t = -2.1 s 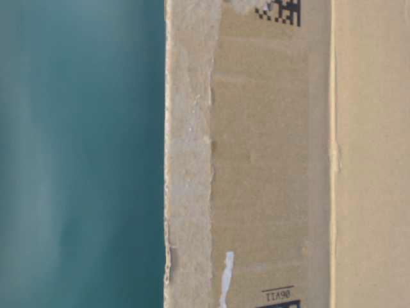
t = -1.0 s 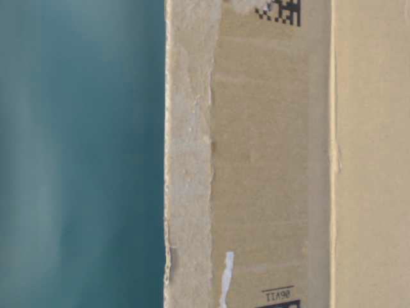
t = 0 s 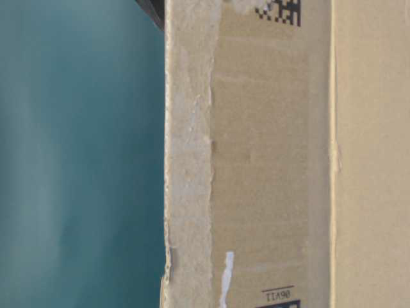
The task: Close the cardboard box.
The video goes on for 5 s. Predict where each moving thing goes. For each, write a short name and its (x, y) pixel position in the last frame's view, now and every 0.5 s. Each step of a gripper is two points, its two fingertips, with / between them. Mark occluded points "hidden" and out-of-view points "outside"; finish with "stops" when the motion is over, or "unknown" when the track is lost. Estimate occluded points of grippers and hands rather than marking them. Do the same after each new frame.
cardboard box: (288, 154) (288, 154) (288, 154) (288, 154) (288, 154) (288, 154) (288, 154) (288, 154) (287, 154) (302, 154) (308, 155)
left gripper: outside outside outside outside (251, 159)/(254, 162) (263, 148)/(265, 150) (263, 148)/(265, 150) (263, 148)/(265, 150) (263, 148)/(265, 150) (263, 148)/(265, 150) (239, 135)/(243, 138)
right gripper: (186, 48)/(189, 45) (237, 67)/(240, 64) (259, 78)/(262, 75) (263, 90)/(267, 86) (266, 100)/(269, 97) (252, 93)/(255, 90) (208, 64)/(212, 60) outside outside (222, 34)/(231, 30) (247, 44)/(256, 39)

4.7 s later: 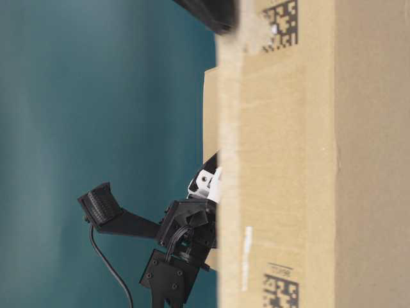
cardboard box: (310, 154) (308, 155) (306, 156) (306, 156) (305, 156) (300, 156) (309, 156) (331, 155) stops
left gripper: (263, 148)/(265, 150) (227, 130)/(232, 132) (209, 129)/(214, 131) (217, 154)/(220, 157) (221, 171)/(223, 174) (212, 159)/(214, 163) (221, 151)/(224, 156) (253, 149)/(257, 156) (270, 153)/(275, 160) stops
right gripper: (222, 34)/(231, 30) (259, 48)/(268, 44) (281, 58)/(290, 53) (281, 59)/(290, 54) (281, 60)/(290, 55) (281, 60)/(290, 55) (281, 60)/(290, 55) (281, 60)/(290, 55) (280, 61)/(288, 56) (275, 64)/(284, 59) (274, 65)/(282, 60)

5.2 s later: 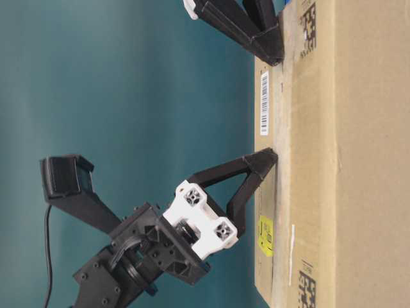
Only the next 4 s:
left gripper: (271, 149)/(277, 157) (227, 202)/(238, 209) (240, 253)/(253, 260) (254, 273)/(267, 279) (268, 273)/(280, 278) (271, 270)/(282, 275) stops

